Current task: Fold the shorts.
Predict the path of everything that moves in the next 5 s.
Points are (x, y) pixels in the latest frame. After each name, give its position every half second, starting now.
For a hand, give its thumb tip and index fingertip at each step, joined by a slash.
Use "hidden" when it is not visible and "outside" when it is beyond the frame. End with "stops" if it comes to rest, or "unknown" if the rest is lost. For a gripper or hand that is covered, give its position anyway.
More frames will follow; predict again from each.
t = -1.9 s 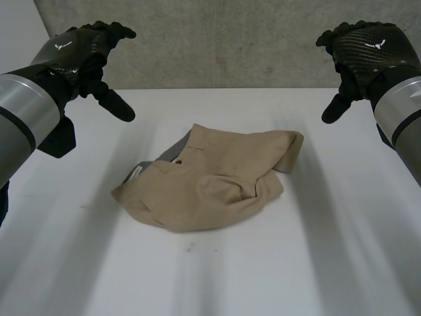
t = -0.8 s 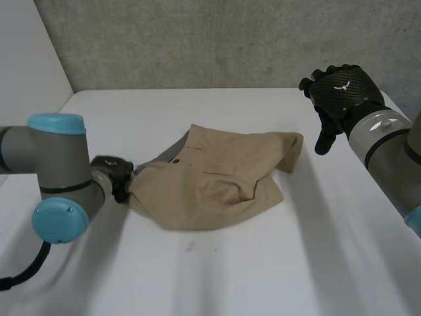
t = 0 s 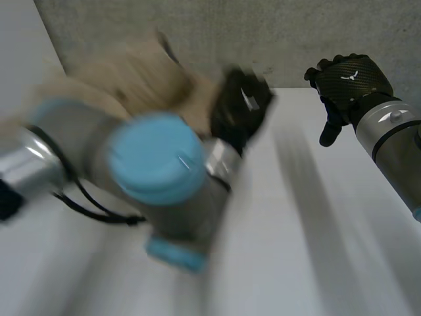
khaki shorts: (125, 105) (170, 204) (170, 205) (169, 205) (168, 204) (168, 141) (207, 184) (224, 215) (222, 212) (222, 212) (215, 212)
left robot hand: (235, 120)/(271, 99) (189, 173)/(215, 103) (116, 270)/(132, 213) (105, 274)/(126, 221) (116, 254)/(133, 222) (44, 110)/(60, 89) (91, 113)/(101, 95) (142, 132)/(148, 96) (142, 161)/(154, 105) (155, 237)/(175, 174) (130, 229)/(146, 175)
right robot hand: (325, 144)/(307, 78) (307, 174)/(278, 115) (283, 226)/(258, 182) (277, 219)/(266, 199) (283, 204)/(272, 187) (322, 118)/(315, 100) (324, 114)/(316, 103) (316, 136)/(307, 101) (313, 203)/(294, 152) (309, 258)/(285, 209) (307, 270)/(282, 224)

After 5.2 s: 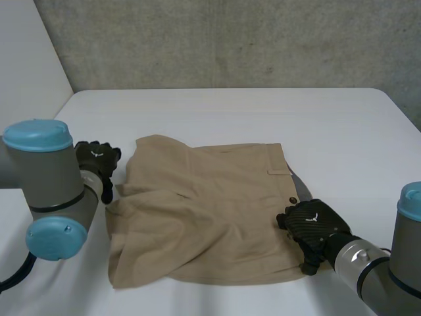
khaki shorts: (210, 212) (210, 213) (206, 208) (204, 210) (204, 208) (207, 203) (209, 210) (210, 222) (219, 223) (224, 205) (224, 205)
left robot hand: (107, 201)/(118, 155) (124, 224)/(139, 160) (133, 306)/(155, 244) (133, 307)/(150, 256) (130, 282)/(144, 247) (117, 229)/(125, 204) (100, 211)/(108, 188) (81, 203)/(92, 178) (116, 183)/(126, 156) (147, 157)/(159, 119) (128, 180)/(137, 116)
right robot hand: (307, 271)/(282, 224) (311, 263)/(293, 237) (306, 223)/(295, 205) (300, 212)/(291, 198) (303, 221)/(291, 202) (308, 247)/(290, 211) (324, 226)/(309, 196) (344, 194)/(333, 175) (326, 189)/(314, 163) (312, 155)/(296, 108) (325, 228)/(309, 188)

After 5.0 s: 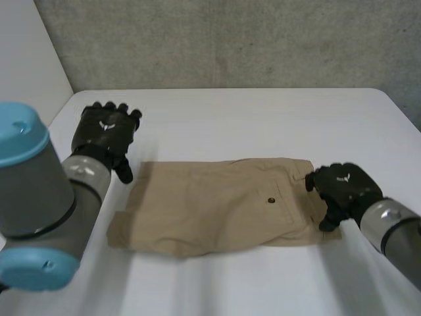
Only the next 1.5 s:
khaki shorts: (224, 205) (230, 207) (224, 218) (218, 227)
left robot hand: (128, 180)/(137, 116) (129, 213)/(139, 147) (126, 209)/(135, 142) (123, 207)/(132, 137)
right robot hand: (325, 228)/(309, 188) (340, 222)/(332, 204) (270, 251)/(239, 217) (214, 275)/(164, 227)

